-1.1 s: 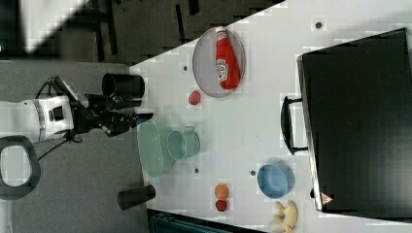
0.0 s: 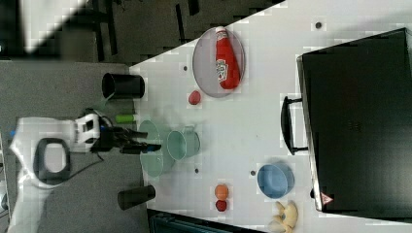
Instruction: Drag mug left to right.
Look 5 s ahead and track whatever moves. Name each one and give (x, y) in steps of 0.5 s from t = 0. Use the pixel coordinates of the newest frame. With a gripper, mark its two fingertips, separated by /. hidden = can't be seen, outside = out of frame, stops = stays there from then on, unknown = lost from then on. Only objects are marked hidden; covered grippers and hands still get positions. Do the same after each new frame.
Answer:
green mug: (183, 144) (183, 144) (184, 144) (184, 145) (185, 145) (191, 144) (200, 143) (209, 142) (218, 141) (230, 140) (241, 138)
robot gripper: (147, 135)/(161, 147) (163, 151)/(176, 154) (172, 154)/(185, 154) (179, 152)/(192, 152) (185, 150)/(199, 149) (193, 147)/(207, 145) (202, 143)/(216, 142) (212, 142)/(226, 141) (222, 140)/(235, 140) (234, 138)/(248, 137) (246, 137)/(260, 136)

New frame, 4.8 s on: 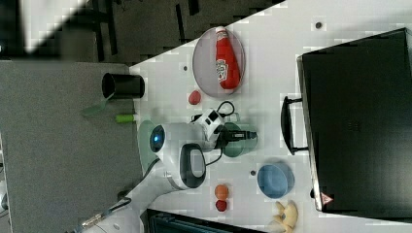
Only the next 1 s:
green mug: (239, 138) (244, 138) (250, 137)
robot gripper: (243, 136)/(256, 135) (251, 138)/(265, 138) (259, 140)/(274, 140)

